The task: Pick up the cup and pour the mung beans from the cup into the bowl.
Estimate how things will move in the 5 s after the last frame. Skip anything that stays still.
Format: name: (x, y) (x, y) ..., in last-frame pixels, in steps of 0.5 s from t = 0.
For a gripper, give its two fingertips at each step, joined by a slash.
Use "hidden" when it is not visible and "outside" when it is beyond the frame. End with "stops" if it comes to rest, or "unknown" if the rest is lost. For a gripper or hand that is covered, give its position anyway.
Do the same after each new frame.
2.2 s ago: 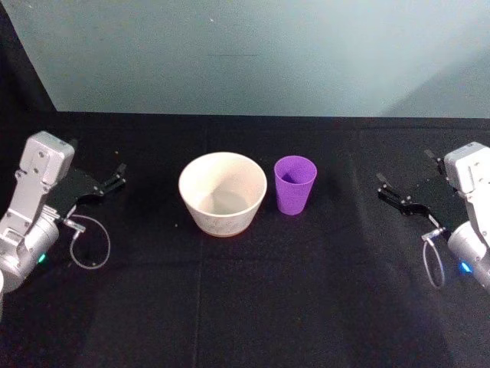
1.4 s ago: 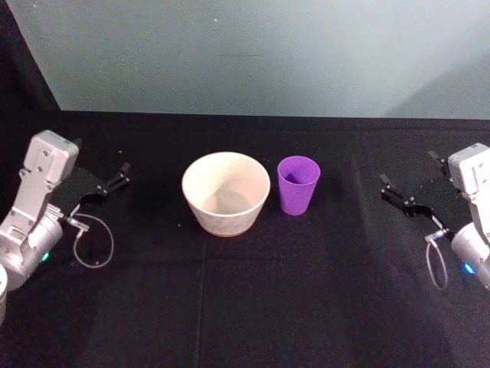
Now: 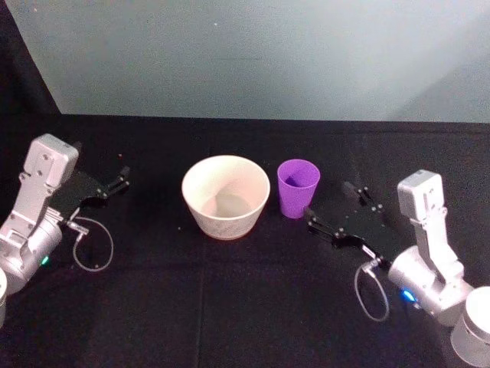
purple plastic cup: (296, 186) (296, 186) (294, 185) (301, 174) (311, 162) (318, 153) (321, 150) stops
robot's right gripper: (302, 227)/(340, 202) (280, 214)/(316, 190) (273, 210)/(307, 187) (279, 201)/(306, 183) (298, 173)/(328, 155) (302, 170)/(332, 153) stops

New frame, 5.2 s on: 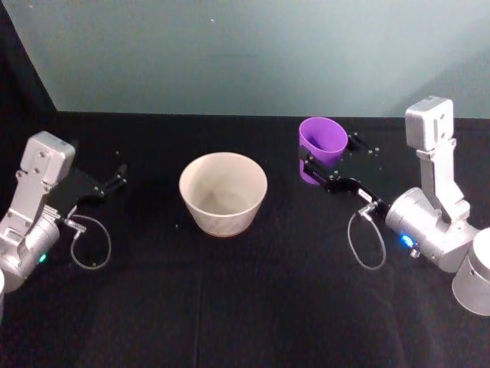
purple plastic cup: (322, 149) (324, 149) (324, 149) (320, 148) (303, 144) (286, 141) (266, 139) (253, 148) (248, 146) (245, 142) (243, 142)
green mung beans: hidden hidden hidden hidden hidden hidden hidden (252, 157) (241, 158) (236, 157) (233, 159)
robot's right gripper: (301, 170)/(331, 153) (301, 170)/(331, 153) (301, 170)/(331, 153) (301, 170)/(331, 153) (299, 171)/(328, 151) (280, 168)/(301, 134) (254, 177)/(264, 141) (241, 186)/(239, 152) (239, 186)/(231, 155) (237, 182)/(227, 151) (236, 182)/(226, 150)

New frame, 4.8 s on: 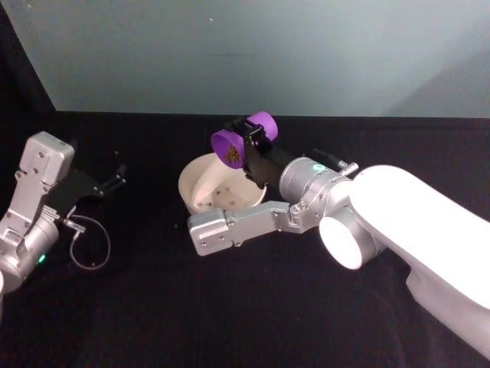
purple plastic cup: (243, 140) (243, 143) (243, 146) (244, 148) (246, 150) (247, 151) (247, 151) (250, 138) (245, 135) (250, 127) (269, 109)
green mung beans: (234, 156) (232, 162) (230, 168) (230, 177) (230, 186) (229, 192) (227, 195) (227, 196) (225, 200) stops
robot's right gripper: (236, 181)/(226, 150) (237, 183)/(226, 152) (236, 185)/(224, 154) (237, 187)/(225, 157) (238, 189)/(225, 159) (238, 191)/(224, 161) (239, 190)/(224, 161) (245, 181)/(223, 158) (249, 175)/(218, 166) (249, 174)/(217, 165) (256, 149)/(233, 126)

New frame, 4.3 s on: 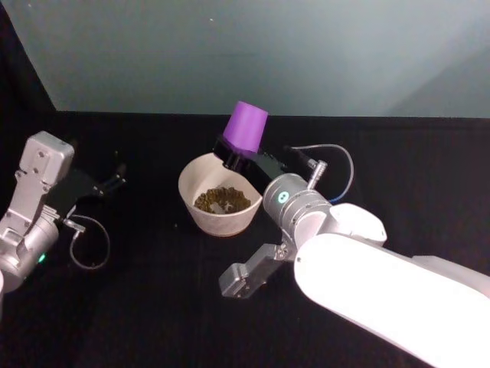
purple plastic cup: (243, 133) (261, 116) (280, 99) (297, 90) (307, 113) (308, 119) (309, 126) (311, 146) (311, 165) (308, 169) (303, 181)
robot's right gripper: (249, 174)/(218, 165) (249, 166)/(219, 153) (267, 130)/(263, 95) (285, 121)/(309, 84) (291, 142)/(321, 114) (289, 150)/(318, 124) (289, 150)/(318, 125) (294, 169)/(321, 152) (292, 185)/(317, 170) (289, 186)/(313, 171) (283, 189)/(316, 168)

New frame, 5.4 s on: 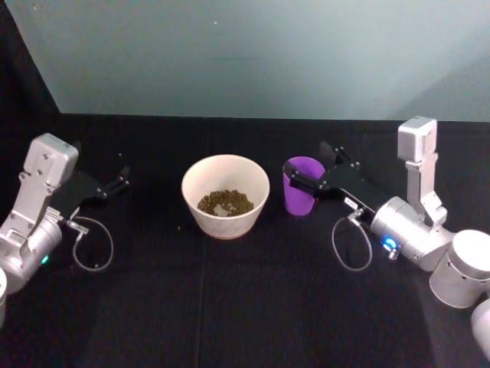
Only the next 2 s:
robot's right gripper: (283, 182)/(317, 162) (310, 152)/(352, 135) (354, 150)/(400, 134) (349, 188)/(392, 167) (348, 189)/(391, 168)

